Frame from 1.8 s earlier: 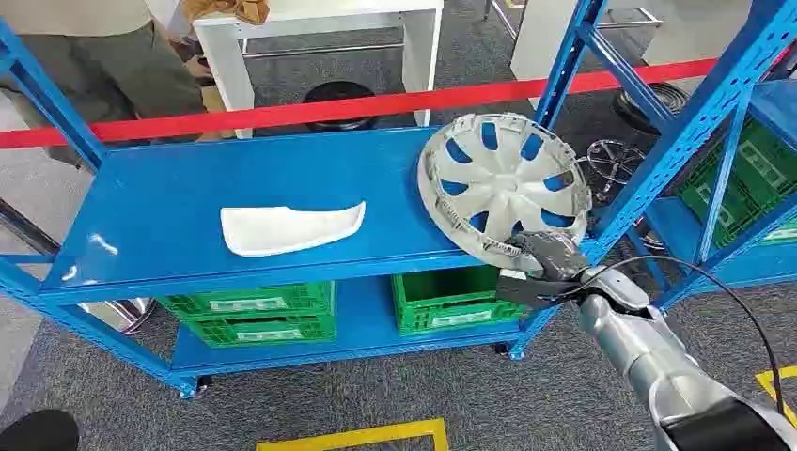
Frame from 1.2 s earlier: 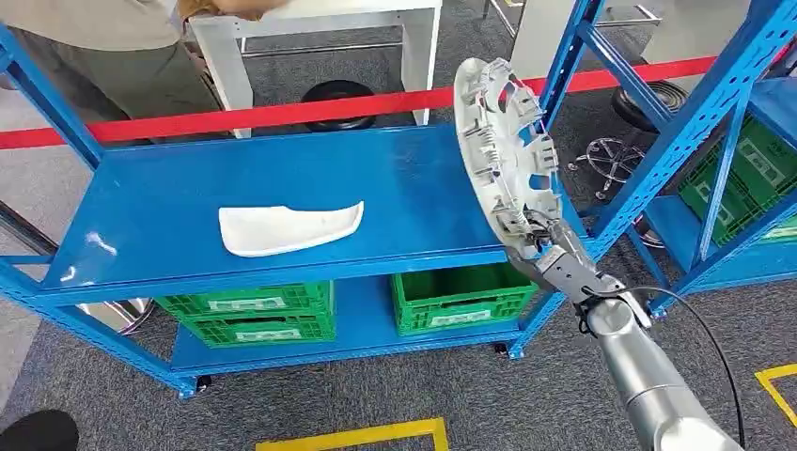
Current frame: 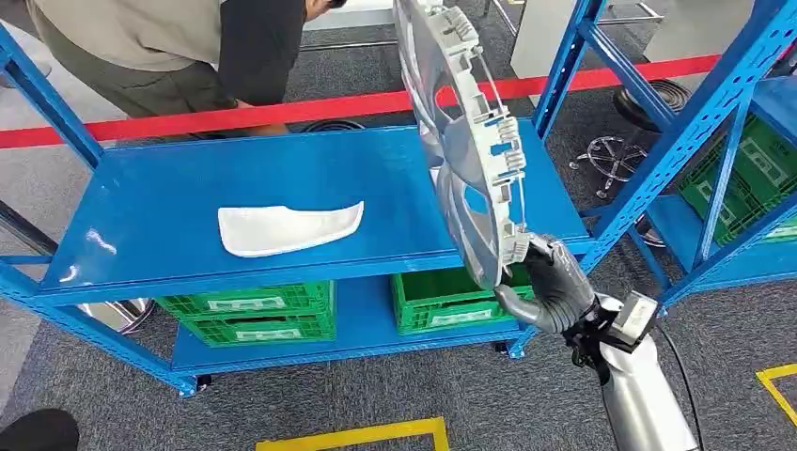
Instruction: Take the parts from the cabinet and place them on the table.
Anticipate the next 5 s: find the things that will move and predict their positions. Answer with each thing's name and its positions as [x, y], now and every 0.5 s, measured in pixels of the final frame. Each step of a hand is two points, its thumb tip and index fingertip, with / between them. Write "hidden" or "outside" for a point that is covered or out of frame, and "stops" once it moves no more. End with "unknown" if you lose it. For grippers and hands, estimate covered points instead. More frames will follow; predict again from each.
silver wheel cover: [458, 135] [464, 135] [457, 138] [457, 137] [461, 132] [469, 129] [477, 131] [481, 140] [490, 145] [499, 150] [507, 156]
right robot hand: [498, 288]/[516, 240] [509, 308]/[532, 252] [506, 318]/[534, 258] [505, 318]/[535, 254] [505, 309]/[537, 245] [507, 303]/[541, 242] [511, 301]/[545, 244] [511, 311]/[542, 255] [514, 316]/[546, 261] [517, 320]/[550, 266] [521, 329]/[555, 275]

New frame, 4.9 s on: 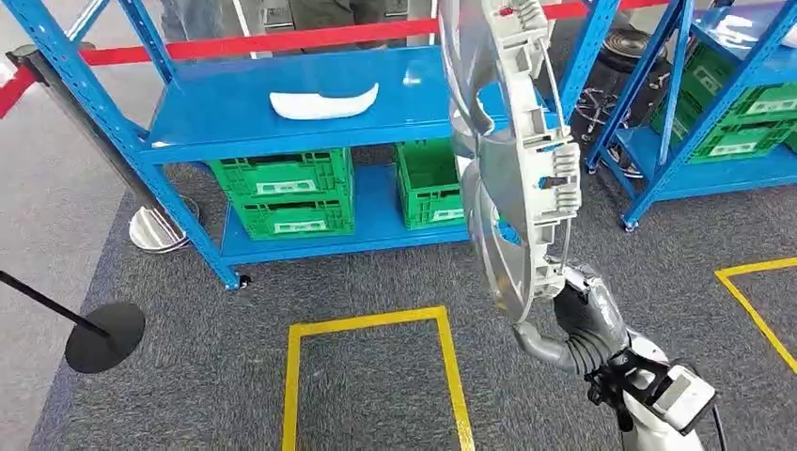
silver wheel cover: [506, 153] [512, 166] [519, 178] [520, 180] [518, 174] [527, 177] [539, 178] [551, 179] [562, 178] [573, 177] [569, 157]
right robot hand: [519, 324]/[553, 270] [528, 350]/[563, 293] [536, 376]/[573, 316] [539, 383]/[576, 320] [538, 377]/[575, 310] [539, 375]/[578, 315] [548, 377]/[586, 317] [557, 378]/[594, 319] [565, 376]/[604, 319] [573, 373]/[615, 318] [565, 349]/[610, 294]

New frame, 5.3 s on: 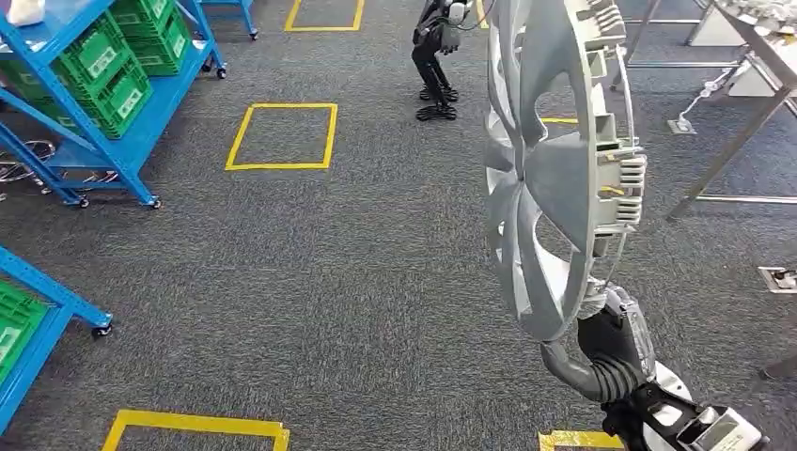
silver wheel cover: [557, 153] [542, 148] [536, 133] [529, 136] [530, 139] [531, 142] [530, 145] [524, 146] [517, 147] [517, 152] [520, 155]
right robot hand: [549, 344]/[593, 289] [537, 336]/[579, 282] [529, 324]/[573, 265] [527, 328]/[573, 268] [527, 327]/[571, 269] [528, 327]/[568, 270] [527, 327]/[566, 271] [525, 330]/[561, 273] [522, 332]/[556, 275] [523, 338]/[554, 281] [522, 343]/[554, 285]

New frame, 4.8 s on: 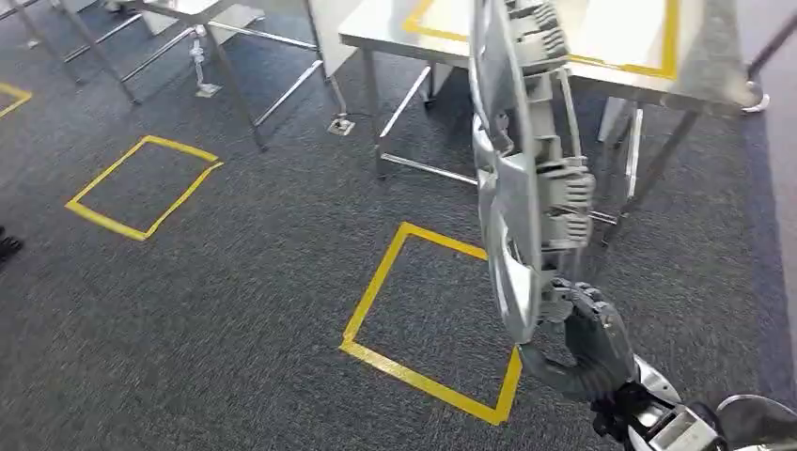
silver wheel cover: [523, 157] [514, 153] [516, 151] [510, 150] [509, 148] [508, 147] [503, 150] [502, 152] [497, 154] [505, 153] [507, 153]
right robot hand: [526, 345]/[557, 287] [517, 339]/[550, 283] [517, 335]/[552, 280] [515, 335]/[549, 281] [514, 333]/[547, 280] [513, 333]/[545, 277] [512, 335]/[543, 279] [512, 339]/[543, 283] [508, 340]/[542, 284] [511, 336]/[544, 280] [513, 335]/[545, 280]

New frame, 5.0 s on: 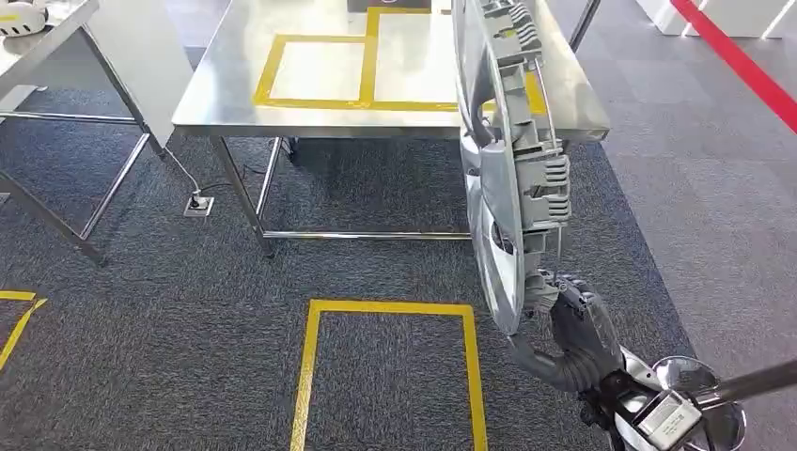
silver wheel cover: [507, 153] [509, 156] [504, 160] [497, 163] [496, 167] [496, 165] [497, 158] [492, 157] [492, 157] [490, 169] [494, 179]
right robot hand: [513, 335]/[545, 280] [515, 334]/[546, 280] [510, 337]/[541, 282] [507, 337]/[536, 282] [508, 341]/[537, 286] [508, 337]/[537, 284] [506, 328]/[536, 275] [503, 325]/[533, 273] [504, 331]/[533, 278] [502, 311]/[523, 265] [503, 291]/[515, 254]

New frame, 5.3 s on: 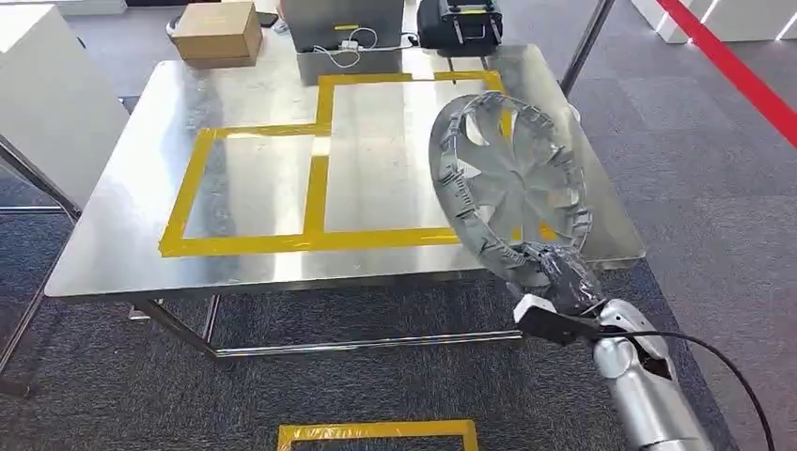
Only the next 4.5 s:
silver wheel cover: [511, 183] [516, 142] [476, 168] [461, 175] [459, 176] stops
right robot hand: [511, 280]/[518, 249] [511, 232]/[508, 204] [483, 250]/[482, 225] [468, 222]/[447, 193] [466, 215]/[441, 185] [466, 212]/[443, 179] [462, 207]/[437, 170] stops

